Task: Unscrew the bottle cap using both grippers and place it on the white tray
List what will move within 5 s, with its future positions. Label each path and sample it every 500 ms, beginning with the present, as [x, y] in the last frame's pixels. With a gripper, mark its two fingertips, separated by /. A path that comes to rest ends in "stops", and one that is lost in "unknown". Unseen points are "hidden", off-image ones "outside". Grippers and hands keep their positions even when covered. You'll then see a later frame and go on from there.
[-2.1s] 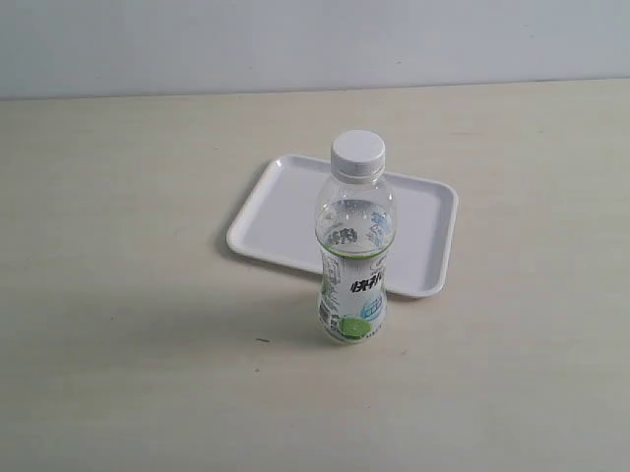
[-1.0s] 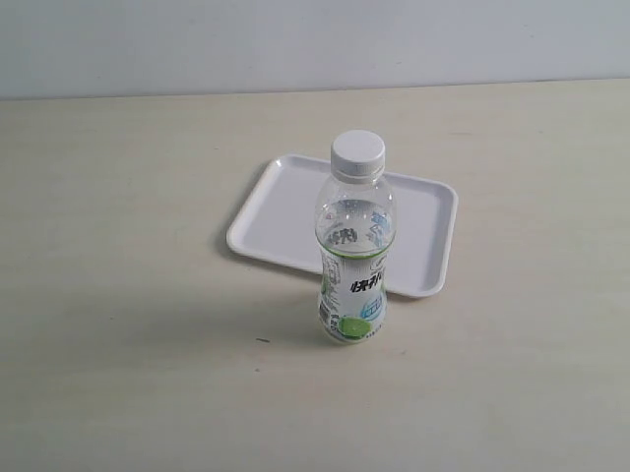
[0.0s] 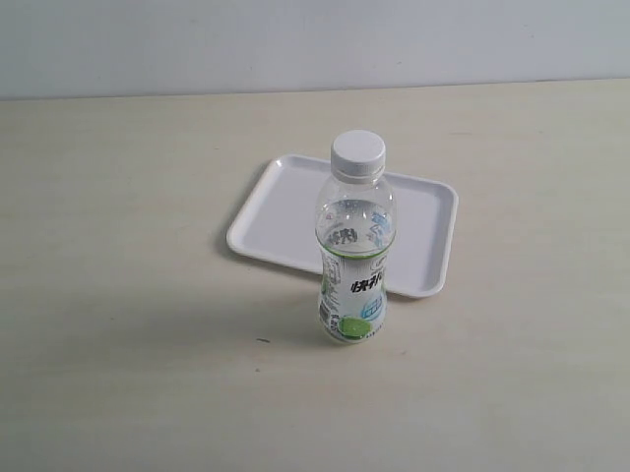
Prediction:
robot's left gripper: outside outside outside outside outside outside outside outside outside [154, 212]/[155, 212] [236, 272]/[236, 273]
robot's right gripper: outside [542, 154]/[555, 151] [453, 242]/[485, 219] [449, 248]/[475, 230] [427, 279]/[466, 237] [398, 324]/[425, 271] [399, 314]/[428, 258] [446, 242]/[447, 242] [589, 170]/[590, 170] outside outside

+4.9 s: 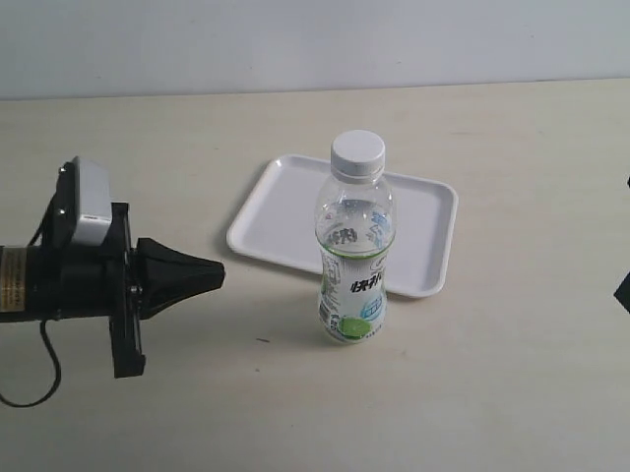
robot's left gripper: [224, 275]/[224, 276] [271, 251]/[283, 305] [311, 254]/[327, 311] [334, 255]/[352, 309] [334, 244]/[357, 310] [338, 240]/[362, 309] [358, 246]/[386, 318] [353, 243]/[384, 311] [356, 242]/[387, 308] [362, 252]/[383, 302] [367, 258]/[385, 311]

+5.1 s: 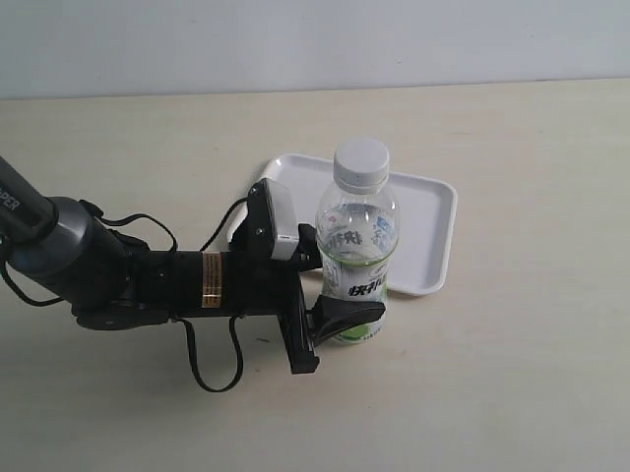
white bottle cap: [361, 162] [362, 163] [363, 165] [364, 167] [365, 169] [366, 166] [367, 165] [371, 168] stops
robot's left gripper: [367, 258]/[385, 311] [368, 258]/[386, 312] [370, 261]/[386, 316] [371, 263]/[386, 319] [369, 263]/[385, 318] [366, 263]/[384, 316] [360, 261]/[377, 315] stops
robot's right gripper: outside outside outside outside [476, 40]/[519, 24] [390, 93]/[443, 66] [383, 120]/[437, 96] [367, 126]/[426, 100] [353, 172]/[410, 145] [347, 189]/[400, 158] [348, 190]/[400, 156]

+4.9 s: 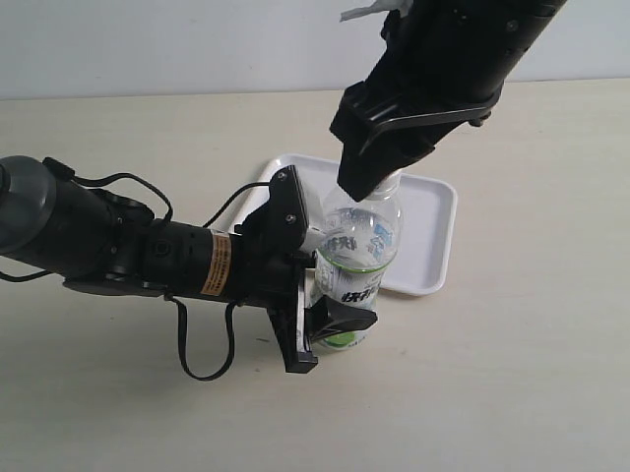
robot's right gripper: [348, 190]/[399, 157] [350, 190]/[401, 156] [348, 186]/[398, 151] [355, 186]/[391, 158] [375, 205]/[367, 156] [373, 210]/[362, 156] [333, 173]/[381, 127] [339, 188]/[408, 164] [346, 181]/[390, 163] [387, 206]/[370, 156] [347, 210]/[349, 142]

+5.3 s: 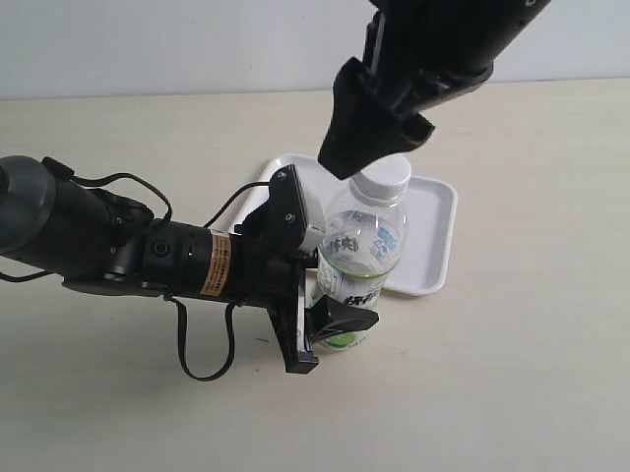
white bottle cap: [382, 174] [383, 174] [383, 174] [386, 173] [385, 169] [394, 152] [456, 99] [502, 63] [508, 68] [502, 97] [482, 113]
clear plastic bottle with lime label: [359, 261] [359, 261] [360, 261] [361, 260] [361, 259] [361, 257] [364, 251] stops
robot's left gripper: [359, 264]/[376, 319] [359, 264]/[376, 319] [359, 264]/[376, 319] [359, 264]/[376, 319] [359, 264]/[376, 319] [359, 263]/[376, 318] [369, 262]/[386, 318] [372, 262]/[389, 318] [372, 261]/[389, 318] stops
robot's right gripper: [329, 166]/[376, 120] [338, 170]/[410, 151] [342, 177]/[405, 161] [352, 183]/[400, 168] [372, 199]/[384, 156] [384, 202]/[373, 153] [446, 135]/[458, 86] [493, 95]/[514, 49] [493, 95]/[514, 49] [483, 109]/[518, 76] [455, 116]/[488, 93]

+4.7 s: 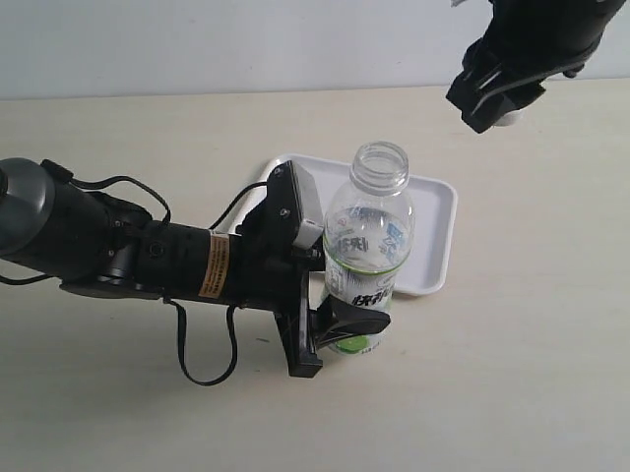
white bottle cap: [500, 109] [471, 115] [458, 125] [458, 125] [458, 125] [458, 125] [458, 125] [449, 126] [413, 202] [408, 214] [407, 216]
clear plastic bottle with lime label: [366, 249] [366, 246] [359, 263] [359, 267] [356, 266] [352, 262] [348, 258] stops
robot's left gripper: [372, 264]/[389, 320] [373, 266]/[393, 320] [370, 281]/[389, 333] [369, 278]/[390, 336] [361, 261]/[385, 328] [355, 255]/[377, 324] [332, 237]/[343, 305] [253, 159]/[262, 215] [253, 191]/[253, 191] [253, 192]/[253, 193] [249, 187]/[249, 188]
robot's right gripper: [471, 125]/[506, 97] [443, 128]/[475, 105] [434, 136]/[463, 114] [433, 135]/[463, 112] [433, 135]/[463, 112] [433, 135]/[463, 112] [433, 135]/[463, 112] [423, 139]/[452, 117] [394, 210]/[421, 196] [387, 218]/[422, 199] [439, 128]/[439, 128]

